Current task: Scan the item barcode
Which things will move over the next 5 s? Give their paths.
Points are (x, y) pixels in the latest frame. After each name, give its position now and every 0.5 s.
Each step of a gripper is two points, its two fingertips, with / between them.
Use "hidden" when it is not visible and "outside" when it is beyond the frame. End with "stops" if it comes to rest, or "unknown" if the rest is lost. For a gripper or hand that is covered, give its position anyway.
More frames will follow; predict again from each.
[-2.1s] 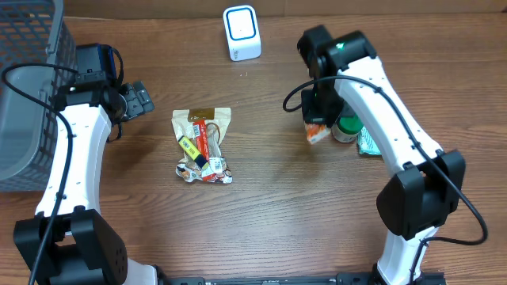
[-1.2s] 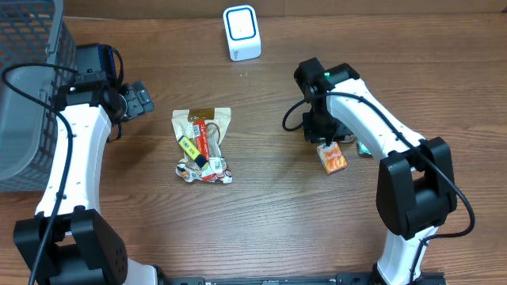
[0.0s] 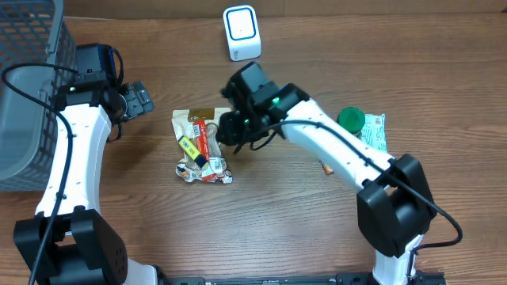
yellow highlighter with dark cap: (193, 152) (193, 152) (193, 152) (193, 152) (193, 151) (191, 152) (171, 151) (166, 151) stops
robot's right gripper: (217, 141)/(229, 138) (199, 157)/(215, 150) (200, 167)/(216, 161) (197, 166)/(213, 160) (200, 169)/(215, 163) (202, 169)/(214, 164) (199, 151)/(219, 146) (194, 149)/(209, 144) (198, 167)/(211, 163) (203, 169)/(216, 166) (205, 167)/(214, 165)

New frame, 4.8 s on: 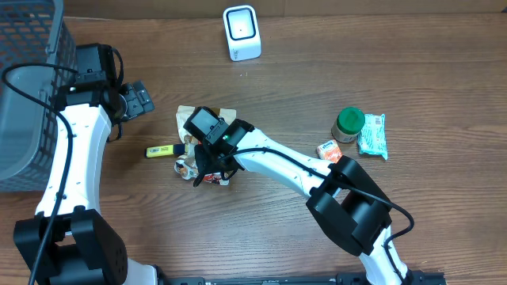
red stick sachet: (205, 150) (205, 150) (205, 150) (205, 150) hidden hidden (208, 146) (216, 135) (225, 129) (239, 136) (253, 134)
robot's right gripper: (205, 168)/(215, 166) (207, 166)/(217, 164) (206, 165)/(216, 163) (205, 166)/(215, 163) (201, 165)/(211, 162) (202, 166)/(212, 163) (205, 167)/(212, 166) (221, 163)/(221, 163) (238, 156)/(238, 156) (266, 162)/(266, 162) (268, 145)/(268, 145)

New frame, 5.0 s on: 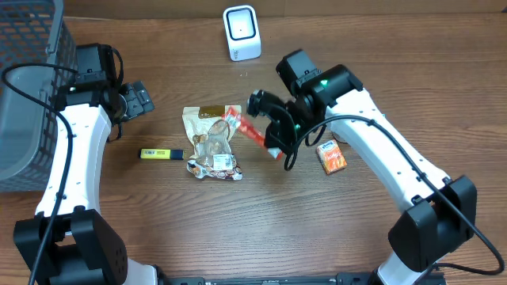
red stick sachet: (253, 134) (245, 21) hidden (260, 13) (262, 28) (262, 33) (267, 66) (272, 99) (276, 125) (281, 128) (292, 136)
robot's right gripper: (268, 145)/(268, 145) (276, 32)/(276, 32) (271, 10)/(271, 9) (269, 20)/(269, 20) (276, 35)/(276, 35) (273, 28)/(273, 28) (290, 56)/(290, 56) (291, 125)/(296, 124) (273, 113)/(289, 107) (280, 127)/(286, 125) (301, 141)/(307, 140)

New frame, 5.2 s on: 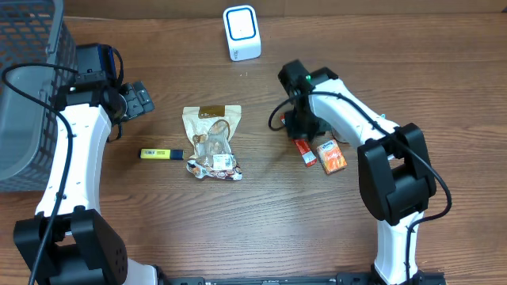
yellow highlighter with dark cap: (162, 154) (162, 154) (162, 154) (162, 154) (162, 154) (162, 154) (160, 155) (160, 167) (171, 141) (207, 124) (265, 117)
robot's right gripper: (299, 137)/(310, 134) (220, 115)/(236, 108) (169, 145)/(183, 129) (168, 155)/(177, 136) (161, 158)/(167, 135) (172, 163)/(175, 152) (170, 166)/(173, 156) (166, 170)/(168, 164) (176, 157)/(180, 152) (203, 128)/(207, 124) (261, 128)/(267, 126)

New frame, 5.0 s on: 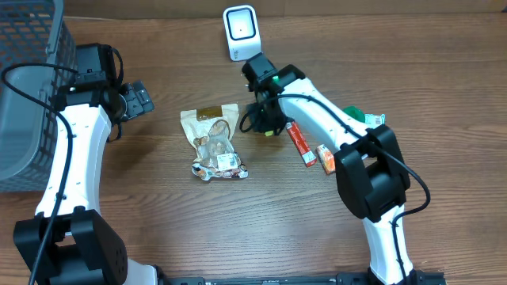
yellow highlighter with dark cap: (265, 117) (274, 125) (279, 128) (279, 127) (271, 106) (261, 69) (255, 32) (250, 14) (248, 27) (265, 62) (286, 102)
robot's right gripper: (261, 128)/(267, 126) (262, 135)/(278, 130) (272, 135)/(286, 132) (273, 140)/(285, 137) (277, 138)/(282, 137) (257, 76)/(263, 75) (257, 43)/(262, 42) (246, 17)/(252, 16) (248, 46)/(253, 44) (256, 55)/(262, 53) (286, 103)/(291, 101)

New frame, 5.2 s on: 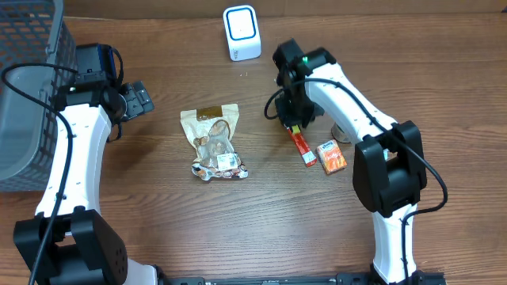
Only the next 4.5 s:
beige snack pouch with clear window: (214, 142) (214, 142) (214, 142) (220, 148) (229, 159) (234, 165) (234, 169) (231, 169) stops
robot's right gripper: (291, 124)/(296, 123) (275, 124)/(309, 115) (219, 96)/(243, 90) (199, 122)/(226, 109) (234, 144)/(266, 136) (247, 163)/(283, 156) (244, 182)/(280, 172) (205, 199)/(242, 188) (185, 188)/(223, 180) (230, 182)/(249, 177)

